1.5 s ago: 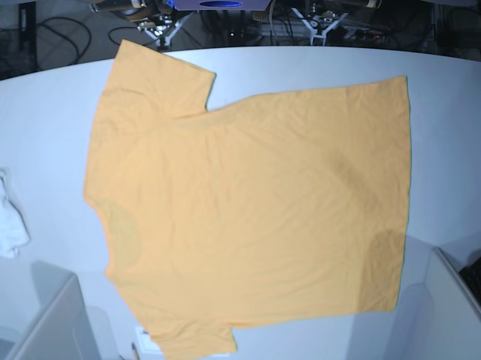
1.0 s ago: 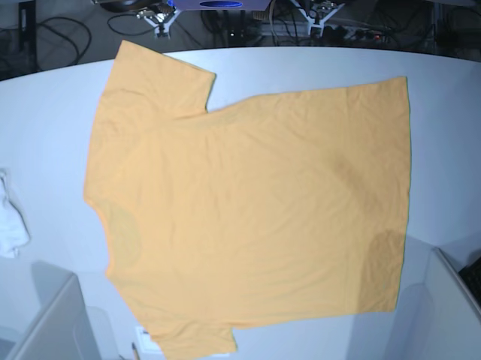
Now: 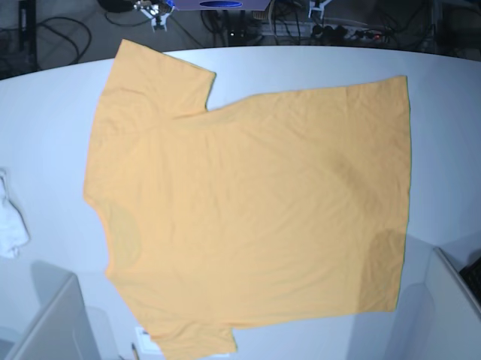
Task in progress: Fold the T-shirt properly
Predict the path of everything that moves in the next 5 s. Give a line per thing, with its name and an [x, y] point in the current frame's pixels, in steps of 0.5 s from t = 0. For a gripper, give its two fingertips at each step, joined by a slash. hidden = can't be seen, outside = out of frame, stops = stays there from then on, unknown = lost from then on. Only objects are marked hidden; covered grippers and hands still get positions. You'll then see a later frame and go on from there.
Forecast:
robot's left gripper: outside outside outside [387, 29]/[387, 29] [409, 52]/[409, 52] [424, 70]/[388, 77] [440, 74]/[413, 81] [450, 66]/[427, 74] [424, 64]/[403, 74] [412, 80]/[393, 90] [397, 96]/[381, 107]
robot's right gripper: outside outside outside [115, 50]/[115, 50] [113, 105]/[111, 104] [87, 120]/[76, 106] [95, 120]/[83, 108] [124, 113]/[111, 105] [123, 101]/[123, 101] stops

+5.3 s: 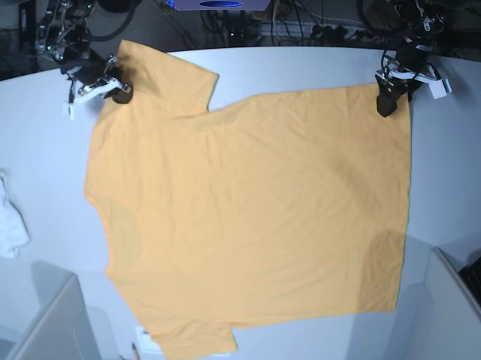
yellow T-shirt: [243, 201] [240, 193] [242, 179] [244, 191] [246, 204] [248, 213] [248, 219] [249, 222] [250, 224] stops
robot's left gripper: [395, 101]/[382, 110] [385, 94]/[385, 94] [391, 78]/[391, 78] [404, 105]/[403, 105] [406, 125]/[406, 125] [412, 138]/[412, 138] [416, 146]/[415, 146] [415, 157]/[415, 157] [405, 170]/[405, 171] [408, 170]/[407, 170] [419, 177]/[405, 190]
robot's right gripper: [124, 100]/[123, 100] [117, 94]/[116, 94] [114, 83]/[114, 82] [112, 108]/[112, 108] [116, 144]/[116, 144] [119, 173]/[119, 173] [118, 187]/[118, 187] [129, 209]/[129, 209] [130, 222]/[129, 222] [134, 220]/[133, 220] [134, 232]/[121, 224]

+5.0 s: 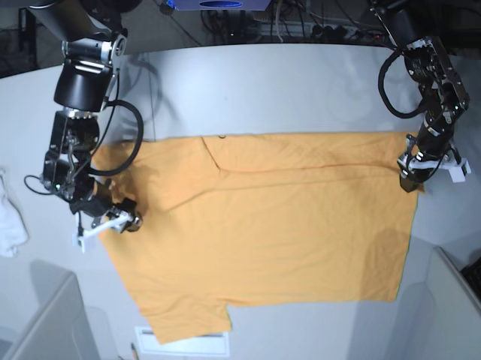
yellow T-shirt: [253, 225] [253, 226] [253, 226] [253, 226] [253, 226] [253, 226] [253, 225] [253, 213] [253, 189] [251, 169] [250, 157]
robot's left gripper: [419, 177]/[405, 190] [455, 169]/[437, 188] [439, 124]/[423, 142] [428, 118]/[414, 136] [429, 126]/[415, 145] [419, 139]/[409, 160] [412, 146]/[412, 147] [419, 131]/[419, 132] [422, 110]/[422, 110] [423, 89]/[422, 89] [423, 73]/[423, 73]
robot's right gripper: [134, 232]/[121, 224] [67, 208]/[57, 195] [72, 163]/[65, 148] [95, 161]/[88, 143] [106, 170]/[103, 151] [103, 170]/[100, 152] [101, 165]/[99, 155] [92, 147]/[91, 146] [85, 127]/[84, 126] [79, 106]/[79, 105] [82, 85]/[82, 84]

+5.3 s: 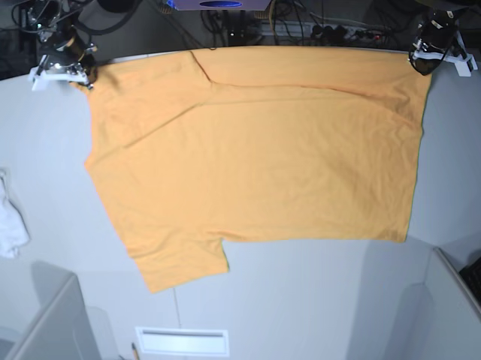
robot's left gripper: [423, 73]/[423, 73] [441, 66]/[427, 80] outside/[466, 124] [466, 139]/[446, 148] [469, 134]/[449, 143] [469, 134]/[448, 143] [469, 134]/[448, 143] [475, 154]/[456, 164] [450, 211]/[431, 220] [440, 223]/[412, 235] [411, 232]/[381, 242]
robot's right gripper: [82, 85]/[82, 84] [61, 108]/[54, 91] [68, 172]/[59, 157] [93, 227]/[82, 213] [106, 261]/[92, 248] [124, 260]/[112, 248] [144, 263]/[129, 253] [136, 256]/[135, 256] [135, 254]/[134, 253] stops

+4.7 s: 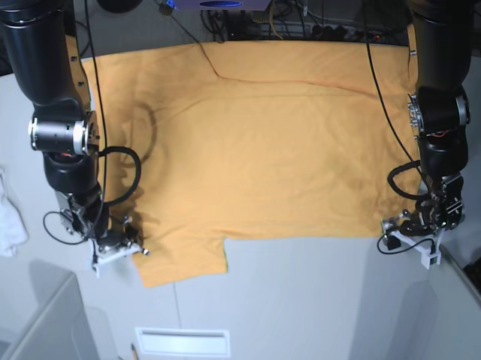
yellow T-shirt: [253, 148] [251, 148] [251, 148] [249, 148] [247, 148] [247, 144] [247, 139] [247, 134] [247, 129] [248, 117] [249, 110]
robot's left gripper: [418, 231]/[388, 241] [410, 231]/[381, 242] [395, 232]/[394, 233] [391, 228]/[390, 228] [392, 228]/[391, 228] [397, 231]/[396, 231] [403, 219]/[402, 219] [411, 204]/[410, 204] [414, 195]/[413, 195] [413, 187]/[412, 187] [412, 177]/[410, 177]
robot's right gripper: [135, 253]/[134, 252] [128, 252]/[128, 252] [130, 252]/[129, 251] [119, 255]/[118, 255] [106, 248]/[105, 248] [98, 239]/[97, 239] [92, 231]/[91, 231] [81, 218]/[80, 217] [82, 202]/[82, 202] [71, 183]/[70, 183] [64, 161]/[64, 161]

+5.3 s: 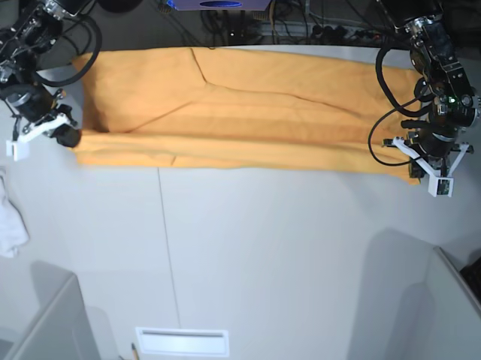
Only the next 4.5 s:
yellow T-shirt: [250, 110] [250, 106] [252, 106] [253, 105] [253, 105] [253, 111] [251, 144] [249, 159] stops
robot's left gripper: [412, 175]/[410, 175] [423, 150]/[421, 150] [421, 131]/[419, 131] [444, 124]/[422, 122] [433, 128]/[432, 128] [412, 115]/[412, 115] [403, 151]/[403, 151] [432, 157]/[432, 157] [452, 166]/[444, 169] [439, 159]/[408, 170]
robot's right gripper: [70, 150]/[69, 149] [81, 123]/[80, 122] [96, 105]/[95, 105] [97, 98]/[88, 94] [99, 111]/[99, 111] [121, 107]/[121, 107] [116, 152]/[116, 152] [102, 174]/[102, 174] [108, 169]/[108, 169] [121, 151]/[121, 151]

